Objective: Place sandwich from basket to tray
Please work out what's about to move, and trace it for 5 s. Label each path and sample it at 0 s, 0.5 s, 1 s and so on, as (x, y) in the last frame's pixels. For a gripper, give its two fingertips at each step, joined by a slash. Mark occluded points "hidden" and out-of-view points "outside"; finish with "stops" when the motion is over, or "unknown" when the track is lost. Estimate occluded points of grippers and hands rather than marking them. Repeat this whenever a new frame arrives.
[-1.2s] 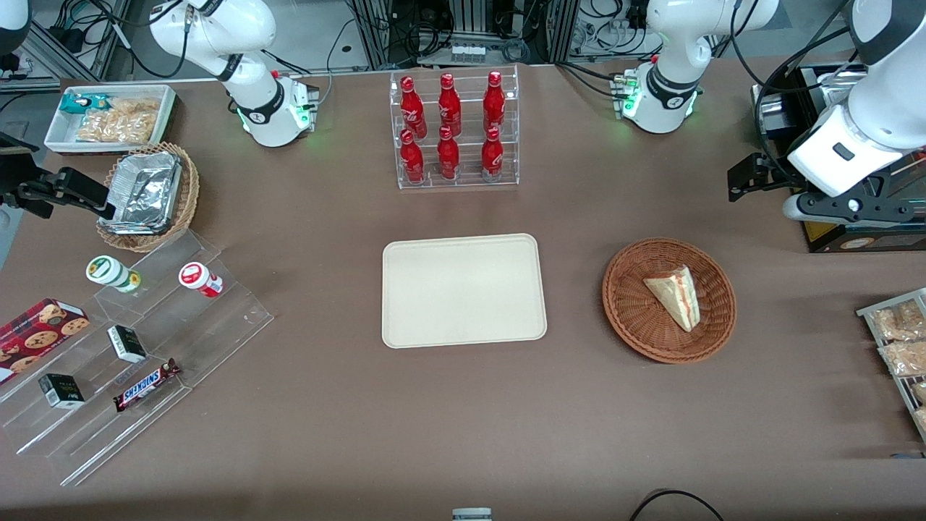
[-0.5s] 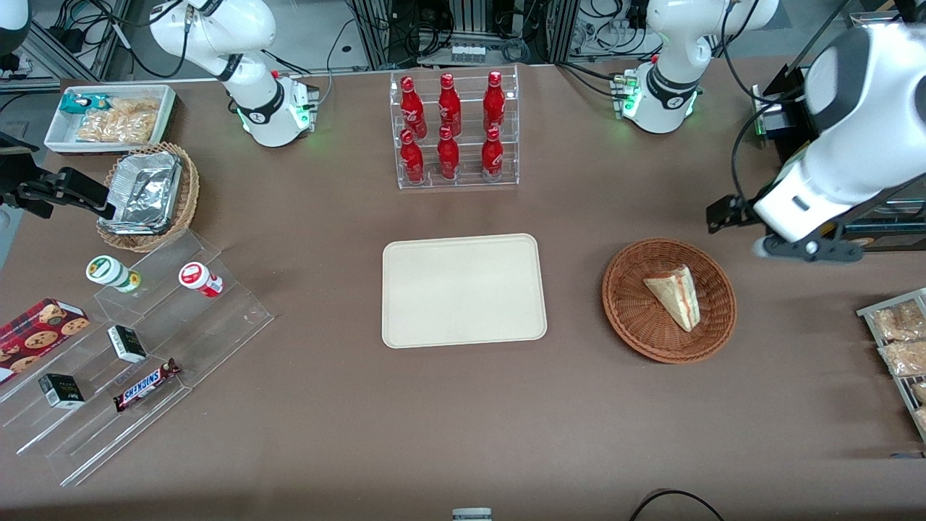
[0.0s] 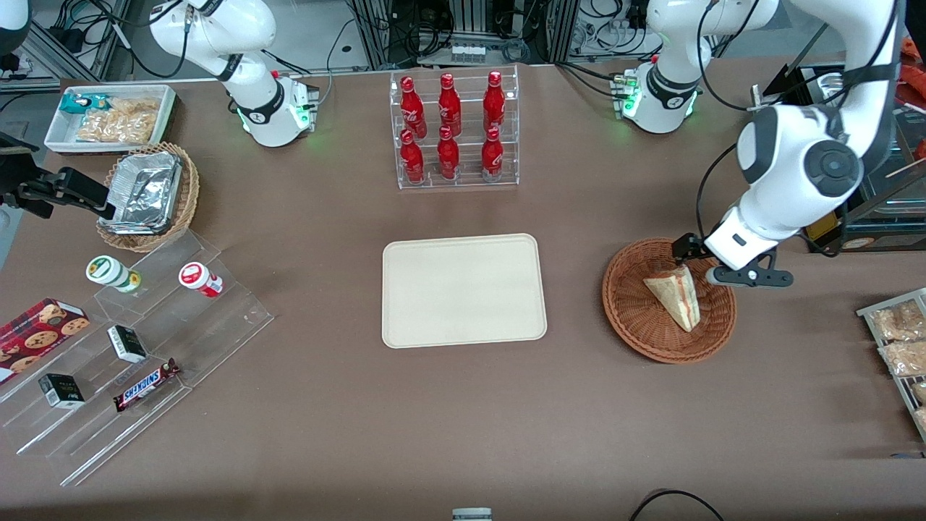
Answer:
wrapped triangular sandwich: (674, 297) (674, 297) (674, 297) (676, 299) (664, 301) (599, 301) (535, 297) (478, 289) (469, 289) stops
gripper: (680, 261)/(724, 264) (674, 277)/(711, 263) (668, 290)/(698, 268) (667, 295)/(684, 281) (670, 289)/(677, 286) (599, 283)/(605, 283) (521, 274)/(528, 273) (471, 270)/(477, 269) (459, 276)/(477, 273) (457, 269)/(498, 263) (529, 286)/(571, 272)

